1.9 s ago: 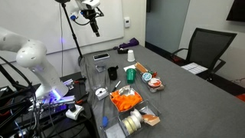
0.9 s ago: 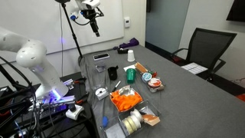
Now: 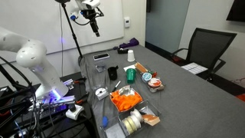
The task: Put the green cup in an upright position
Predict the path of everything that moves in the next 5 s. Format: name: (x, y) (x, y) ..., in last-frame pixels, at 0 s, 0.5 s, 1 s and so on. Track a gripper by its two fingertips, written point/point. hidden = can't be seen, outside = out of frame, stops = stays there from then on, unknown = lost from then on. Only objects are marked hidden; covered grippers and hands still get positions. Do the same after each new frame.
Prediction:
gripper: (99, 36)/(97, 30) (99, 36)/(97, 30) (99, 36)/(97, 30) (99, 36)/(97, 30) (99, 35)/(99, 30) (106, 41)/(108, 36) (113, 47)/(117, 43) (119, 50)/(123, 48) (119, 50)/(123, 48) (120, 51)/(124, 49) (125, 59)/(129, 57)

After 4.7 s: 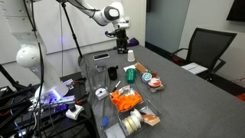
gripper: (122, 53)/(126, 51) (127, 62)/(130, 61) (129, 64)/(132, 63) (130, 66)/(132, 65) (130, 68)/(131, 67) (130, 69)/(131, 68) (130, 70)/(132, 71) (128, 68)/(131, 71) (130, 69)/(132, 72) (132, 71)/(134, 73) (132, 72)/(134, 74)

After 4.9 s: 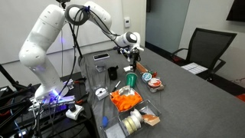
green cup: (131, 79) (132, 80) (132, 80) (132, 80) (133, 80) (134, 76) (132, 72) (130, 66) (129, 64) (131, 63) (131, 60)
gripper: (132, 72)/(134, 74) (131, 72)/(133, 75) (131, 74)/(132, 76) (131, 76)/(132, 77) (132, 76)/(132, 76) (134, 73)/(135, 73) (133, 69)/(133, 69) (130, 65)/(130, 65) (130, 65)/(130, 65) (131, 64)/(131, 64) (130, 59)/(130, 59)

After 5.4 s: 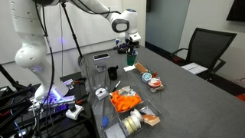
green cup: (132, 58) (134, 58) (135, 61) (136, 66) (136, 71) stops
gripper: (131, 58)/(131, 57) (133, 58)/(133, 57) (134, 61)/(135, 61) (134, 68)/(134, 68) (135, 71)/(135, 70) (134, 72)/(135, 72) (135, 73)/(135, 73) (135, 75)/(136, 71) (134, 75)/(136, 68) (134, 72)/(137, 65) (133, 69)/(136, 63)

